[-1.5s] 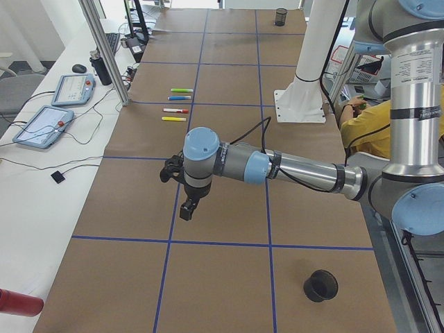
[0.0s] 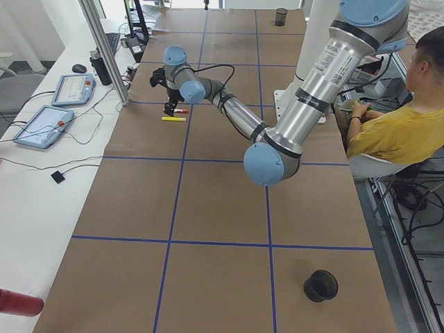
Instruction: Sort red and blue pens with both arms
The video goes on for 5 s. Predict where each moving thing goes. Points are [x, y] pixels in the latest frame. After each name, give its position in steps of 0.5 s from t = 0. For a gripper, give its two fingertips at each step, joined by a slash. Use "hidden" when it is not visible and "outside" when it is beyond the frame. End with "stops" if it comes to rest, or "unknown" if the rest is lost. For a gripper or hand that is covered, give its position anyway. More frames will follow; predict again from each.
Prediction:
red and white marker: [176, 110] [176, 110] [176, 110] [176, 110] [176, 110] [176, 110] [176, 110] [176, 107] [176, 102] [176, 96] [176, 95]
robot's left gripper: [172, 117]/[181, 103] [176, 110]/[182, 98] [177, 109]/[182, 99] [177, 113]/[182, 104] [181, 112]/[184, 107] [182, 113]/[184, 109] [183, 115]/[185, 111] [185, 115]/[186, 113] [185, 109]/[186, 107] [184, 102]/[185, 100] [185, 101]/[186, 99]

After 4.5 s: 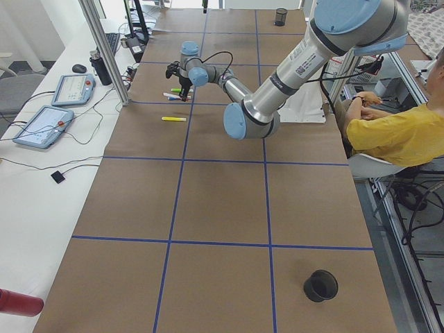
red and white marker: [176, 96] [176, 95] [180, 108] [185, 122] [193, 139] [234, 190] [274, 240] [295, 253] [312, 260] [329, 266] [332, 272]
robot's left gripper: [184, 102]/[185, 100] [185, 101]/[186, 99] [190, 103]/[192, 102] [192, 118]/[195, 117] [204, 144]/[207, 142] [240, 189]/[241, 185] [294, 236]/[292, 231] [331, 249]/[327, 244] [341, 248]/[337, 245] [344, 252]/[339, 249] [343, 257]/[339, 255]

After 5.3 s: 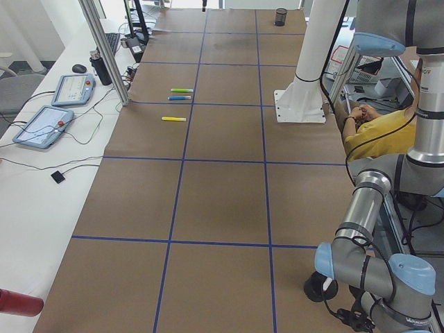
red and white marker: [332, 275] [327, 277] [324, 279] stops
robot's left gripper: [342, 260]/[337, 258] [349, 268]/[327, 261] [345, 281]/[320, 268] [333, 281]/[309, 259] [290, 260]/[271, 233] [239, 240]/[232, 211] [219, 230]/[221, 204] [217, 228]/[219, 202] [218, 230]/[221, 204] [219, 232]/[221, 205] [220, 233]/[222, 207]
robot's right gripper: [204, 13]/[204, 7] [204, 13]/[204, 7] [204, 13]/[203, 7] [204, 14]/[204, 7] [205, 14]/[205, 8] [203, 17]/[204, 11] [198, 36]/[200, 31] [196, 60]/[200, 54] [188, 80]/[192, 72] [187, 93]/[190, 85] [190, 99]/[192, 93]

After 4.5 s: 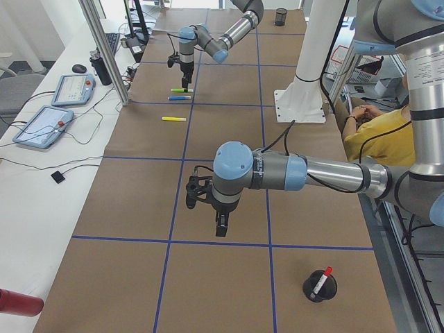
blue marker: [180, 98] [180, 98] [180, 98] [180, 98] [175, 89] [171, 79] [170, 64] [175, 41] [181, 18] [196, 7] [209, 0]
robot's left gripper: [219, 231]/[221, 205] [220, 233]/[222, 207] [221, 234]/[223, 207] [221, 234]/[223, 207] [221, 234]/[223, 208] [224, 240]/[225, 214] [230, 247]/[230, 220] [227, 256]/[228, 229] [226, 256]/[229, 230] [223, 255]/[227, 228] [221, 253]/[225, 227]
robot's right gripper: [186, 93]/[190, 85] [190, 98]/[192, 92] [190, 101]/[191, 96] [190, 101]/[191, 97] [189, 99]/[189, 98] [181, 90]/[182, 89] [181, 69]/[182, 67] [185, 42]/[185, 41] [190, 22]/[190, 21] [204, 9]/[204, 8] [223, 3]/[223, 1]

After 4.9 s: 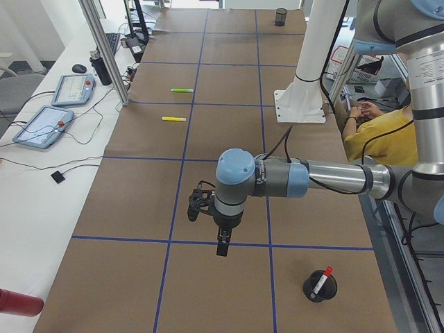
robot's left gripper: [221, 253]/[225, 227] [220, 253]/[225, 227] [220, 251]/[225, 225] [219, 249]/[224, 224] [219, 248]/[224, 223] [218, 248]/[223, 222] [216, 246]/[222, 221] stops
robot's right gripper: [218, 3]/[218, 2] outside [262, 3]/[263, 3] [269, 4]/[270, 4] [271, 0]/[272, 2] [274, 2]/[275, 3] [278, 0]/[280, 2] [279, 4]/[280, 6] [279, 7]/[281, 8] [280, 3]/[284, 8] outside/[288, 5]

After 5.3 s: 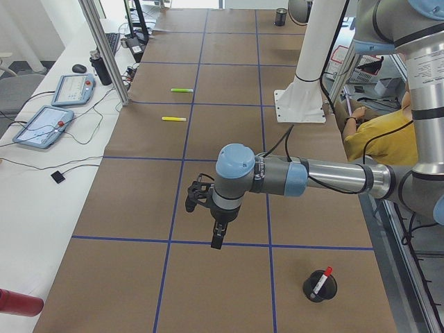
robot's left gripper: [216, 246]/[222, 221] [217, 247]/[223, 222] [217, 248]/[223, 223] [217, 247]/[223, 222] [216, 247]/[222, 222] [217, 247]/[223, 222] [218, 248]/[224, 223] [220, 250]/[225, 224] [224, 251]/[229, 226] stops
robot's right gripper: outside/[288, 2] outside outside outside [229, 4]/outside [227, 12]/[228, 6] [230, 13]/[231, 7] stops

